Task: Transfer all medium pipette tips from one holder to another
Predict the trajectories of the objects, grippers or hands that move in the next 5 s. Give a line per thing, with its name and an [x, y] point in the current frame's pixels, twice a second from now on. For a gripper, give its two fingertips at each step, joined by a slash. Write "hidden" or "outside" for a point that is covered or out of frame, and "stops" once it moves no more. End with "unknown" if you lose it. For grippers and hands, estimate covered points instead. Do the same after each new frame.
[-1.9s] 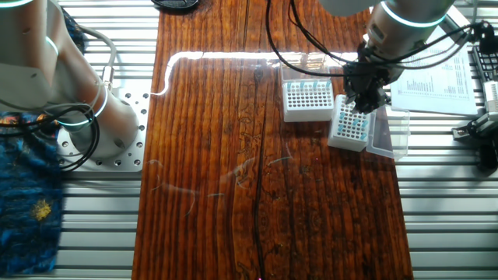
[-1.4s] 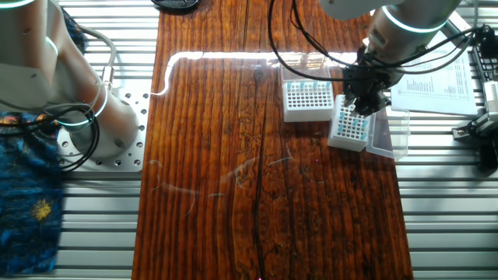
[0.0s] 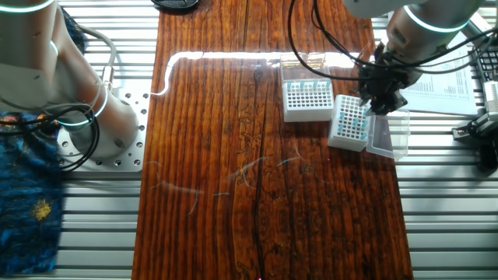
blue pipette tip: [365, 114] [365, 114] [365, 114] [365, 114] [365, 114] [366, 111] [368, 106] [368, 100] [360, 94] [352, 88] [344, 83]
gripper: [364, 107]/[369, 114] [365, 109]/[370, 115] [365, 110]/[370, 116] [365, 110]/[369, 115] [366, 112]/[368, 113] [368, 108]/[369, 110] [369, 105]/[371, 106] [370, 97]/[371, 98] [368, 86]/[370, 88] [363, 77]/[364, 78] [346, 76]/[347, 78]

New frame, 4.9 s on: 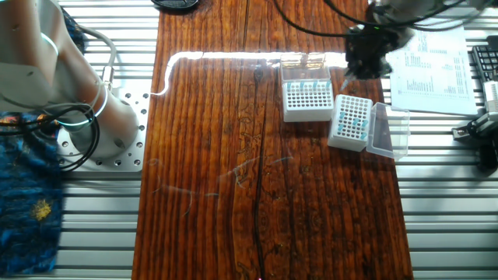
blue pipette tip: [346, 83] [336, 84] [328, 84] [327, 84] [323, 87] [322, 89] stops
gripper: [349, 77]/[350, 79] [336, 76]/[337, 78] [331, 77]/[332, 79] [329, 78]/[330, 79] [326, 80]/[327, 82] [326, 83]/[327, 85] stops

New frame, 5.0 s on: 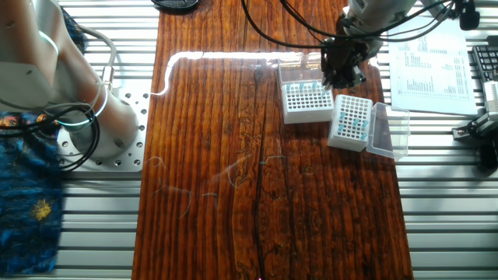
gripper: [327, 86]/[328, 88] [327, 87]/[328, 88] [326, 85]/[331, 91] [340, 97]/[345, 104] [344, 104]/[349, 110] [343, 107]/[348, 113] [343, 110]/[348, 117] [342, 113]/[348, 119] [343, 113]/[347, 118] [345, 114]/[346, 115] [345, 111]/[346, 112]

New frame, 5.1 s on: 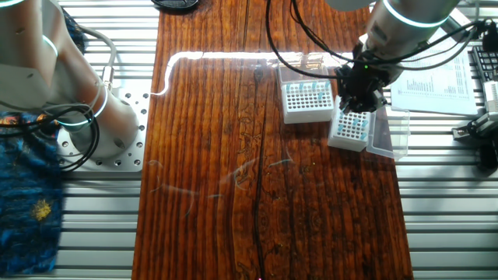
blue pipette tip: [342, 112] [342, 104] [342, 95] [334, 89] [323, 86] [315, 89] [313, 92] [311, 93] stops
gripper: [345, 110]/[346, 112] [347, 105]/[348, 107] [345, 94]/[347, 96] [338, 81]/[339, 83] [326, 77]/[327, 79] [317, 81]/[318, 82] [317, 84]/[318, 85] [317, 84]/[318, 86] [313, 85]/[314, 87] stops

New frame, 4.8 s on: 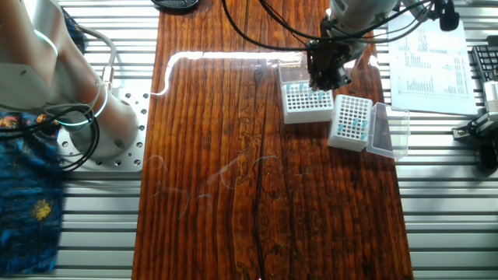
gripper: [315, 88]/[316, 89] [314, 87]/[316, 90] [314, 87]/[318, 93] [327, 99]/[332, 105] [336, 109]/[341, 115] [340, 110]/[345, 116] [340, 110]/[345, 117] [340, 110]/[345, 117] [340, 110]/[345, 117] [343, 114]/[343, 114] [343, 116]/[344, 116]

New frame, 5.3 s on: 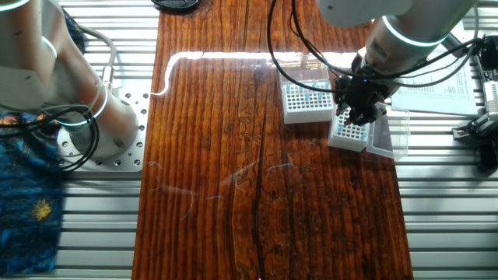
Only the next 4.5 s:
blue pipette tip: [340, 128] [340, 128] [340, 128] [340, 128] [340, 128] [340, 128] [339, 128] [338, 126] [338, 119] [337, 112]
gripper: [342, 117]/[346, 121] [342, 120]/[348, 127] [341, 123]/[347, 129] [339, 125]/[344, 131] [337, 126]/[343, 132] [337, 126]/[343, 132] [338, 127]/[342, 131] [341, 127]/[342, 128] [345, 121]/[346, 123] [344, 109]/[345, 110]

